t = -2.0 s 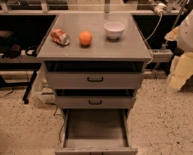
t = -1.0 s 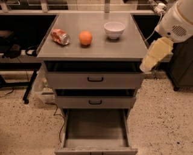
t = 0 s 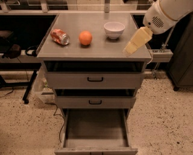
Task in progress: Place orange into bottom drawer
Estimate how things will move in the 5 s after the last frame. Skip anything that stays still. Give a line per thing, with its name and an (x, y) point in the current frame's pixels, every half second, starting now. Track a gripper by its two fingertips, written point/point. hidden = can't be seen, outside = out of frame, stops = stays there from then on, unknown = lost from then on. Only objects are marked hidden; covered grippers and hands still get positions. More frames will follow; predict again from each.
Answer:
orange: (86, 38) (86, 38) (86, 38) (86, 38) (86, 38) (86, 38) (86, 38) (86, 38) (86, 38) (81, 39) (85, 40)
robot gripper: (125, 54)/(128, 49) (123, 53)/(126, 48) (110, 52)/(113, 46) (98, 50)/(101, 44) (89, 48)/(92, 42) (82, 47)/(86, 41) (79, 46)/(83, 39) (76, 45)/(80, 39) (74, 45)/(79, 38) (75, 44)/(79, 37) (79, 45)/(83, 38)

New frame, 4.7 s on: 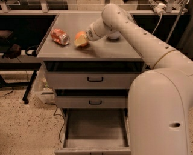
orange: (81, 39) (87, 40) (94, 44) (99, 53) (97, 70) (97, 83) (97, 84) (97, 89) (98, 99) (100, 110) (103, 116)
robot gripper: (75, 44)/(80, 37) (81, 46)/(84, 38) (87, 50)/(90, 43) (92, 61)/(94, 52) (91, 80)/(94, 70) (92, 93)/(94, 83) (92, 94)/(94, 85) (92, 99)/(94, 89) (94, 108)/(96, 99) (96, 117)/(97, 109) (99, 123)/(101, 114)

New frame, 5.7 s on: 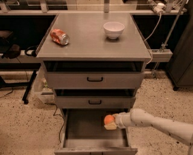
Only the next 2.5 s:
orange: (109, 120) (112, 124) (110, 128) (109, 127) (110, 125) (111, 123)
robot gripper: (106, 127)/(107, 119) (109, 131)/(110, 122) (108, 135)/(108, 126) (107, 133)/(108, 124) (108, 131)/(108, 123) (109, 130)/(110, 121)

